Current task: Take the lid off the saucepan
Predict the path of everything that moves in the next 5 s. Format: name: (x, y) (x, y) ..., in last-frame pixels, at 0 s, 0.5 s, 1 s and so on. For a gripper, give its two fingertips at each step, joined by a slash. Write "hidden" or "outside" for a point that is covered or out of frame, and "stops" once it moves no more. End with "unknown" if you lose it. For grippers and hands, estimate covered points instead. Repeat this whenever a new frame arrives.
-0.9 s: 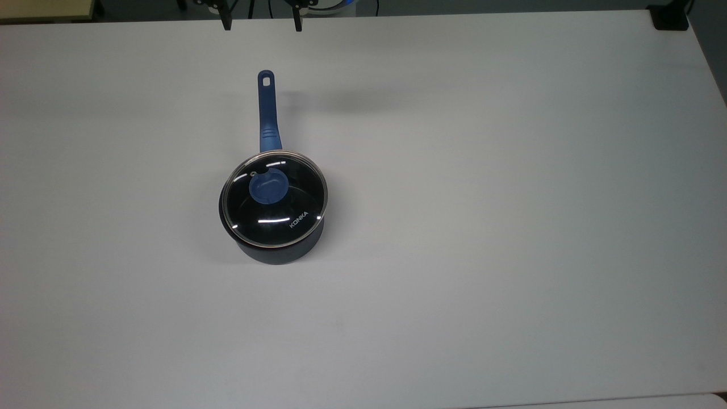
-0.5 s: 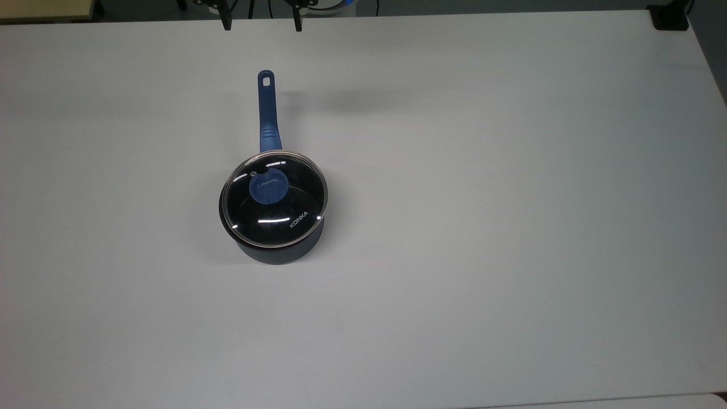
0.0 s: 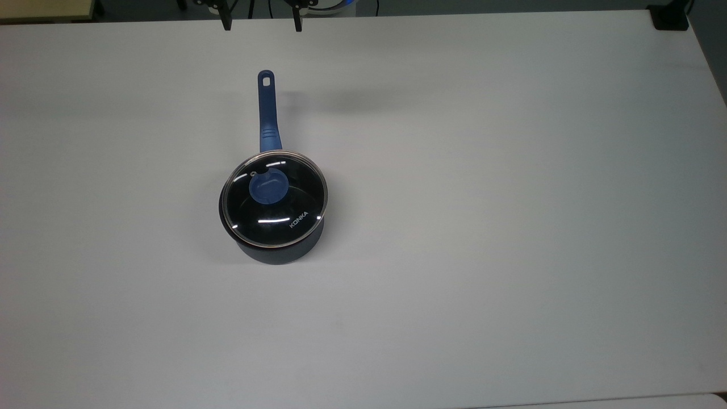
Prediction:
glass lid with blue knob: (273, 198) (273, 198) (273, 198) (271, 201) (273, 202) (304, 156) (350, 94) (350, 133) (351, 143) stops
gripper: (232, 27)/(296, 28) (225, 105)/(286, 103) (231, 175)/(288, 173) (237, 188)/(289, 187) (250, 191)/(289, 190) (271, 157)/(310, 154) (335, 86)/(369, 78) (336, 121)/(368, 117) (326, 118)/(375, 119) (301, 53)/(361, 63) (229, 48)/(292, 58)

